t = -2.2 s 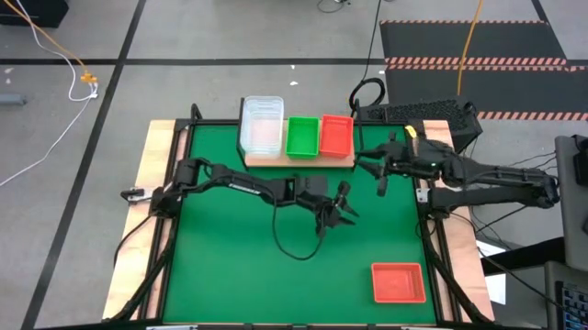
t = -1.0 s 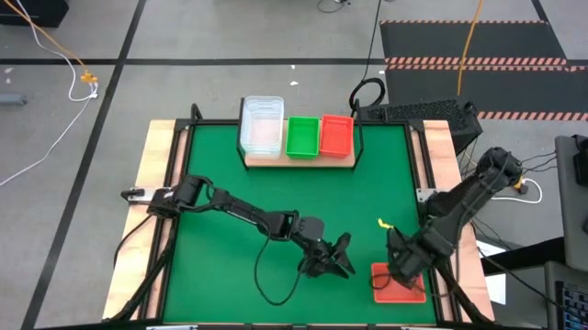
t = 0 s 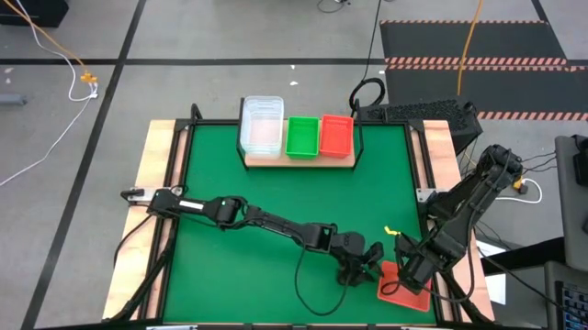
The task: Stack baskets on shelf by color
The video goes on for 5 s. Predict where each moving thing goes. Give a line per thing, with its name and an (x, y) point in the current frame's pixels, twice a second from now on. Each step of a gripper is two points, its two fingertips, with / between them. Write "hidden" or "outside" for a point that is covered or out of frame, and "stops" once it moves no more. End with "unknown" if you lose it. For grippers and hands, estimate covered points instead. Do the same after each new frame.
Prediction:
red plastic basket: (405, 286) (405, 286) (406, 285) (406, 285) (404, 273) (402, 258) (401, 248) (401, 247) (401, 247) (399, 252) (394, 243)
robot's left gripper: (384, 278)/(376, 283) (386, 278)/(378, 282) (388, 275)/(382, 279) (383, 277)/(378, 279) (377, 278)/(376, 279) (379, 274)/(379, 274) (376, 247)/(376, 247) (388, 256)/(379, 266) (386, 253)/(380, 261) (379, 262)/(374, 267) (380, 260)/(380, 260)
robot's right gripper: (421, 273)/(425, 268) (420, 275)/(424, 269) (425, 277)/(429, 272) (425, 277)/(429, 272) (425, 278)/(429, 272) (425, 278)/(429, 272) (394, 206)/(398, 200) (393, 200)/(397, 194) (392, 198)/(396, 192) (392, 201)/(396, 195) (391, 202)/(395, 197)

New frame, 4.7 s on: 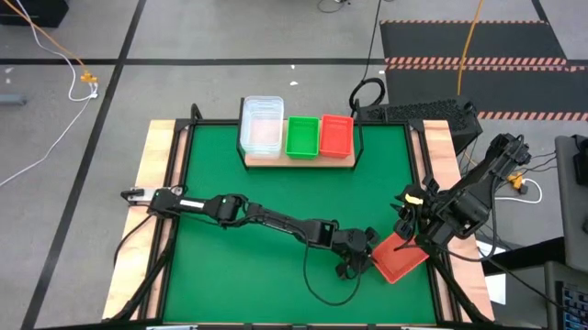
red plastic basket: (399, 256) (391, 234) (376, 207) (358, 174) (350, 143) (338, 117) (338, 131) (338, 139) stops
robot's left gripper: (377, 263)/(375, 266) (380, 254)/(380, 254) (369, 216)/(369, 216) (352, 197)/(352, 197) (340, 148)/(339, 149) (332, 130)/(332, 130) (334, 148)/(333, 148) (333, 145)/(333, 154) (336, 161)/(335, 175) (327, 166)/(327, 171) (273, 172)/(273, 173)
robot's right gripper: (392, 201)/(396, 196) (391, 202)/(395, 196) (397, 169)/(401, 163) (391, 169)/(396, 163) (392, 169)/(397, 164) (390, 172)/(394, 167) (389, 173)/(394, 167) (389, 173)/(394, 167) (388, 173)/(392, 168) (378, 172)/(383, 168) (346, 178)/(346, 177)

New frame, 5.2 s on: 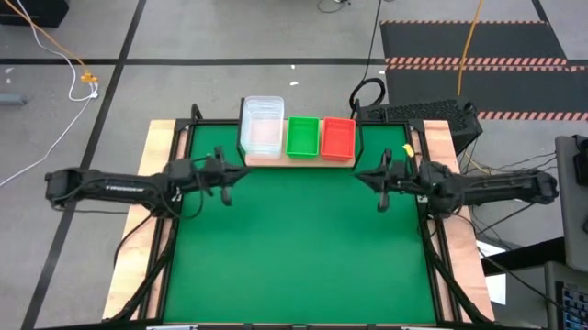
robot's left gripper: (253, 170)/(253, 170) (238, 166)/(239, 166) (236, 162)/(236, 163) (238, 164)/(238, 165) (240, 173)/(240, 173) (231, 173)/(231, 173) (233, 178)/(233, 179) (234, 190)/(234, 190) stops
robot's right gripper: (354, 174)/(354, 174) (375, 182)/(375, 182) (372, 192)/(372, 192) (368, 190)/(368, 190) (370, 189)/(370, 189) (371, 188)/(371, 187) (370, 189)/(370, 189) (369, 191)/(369, 191) (368, 198)/(368, 198) stops

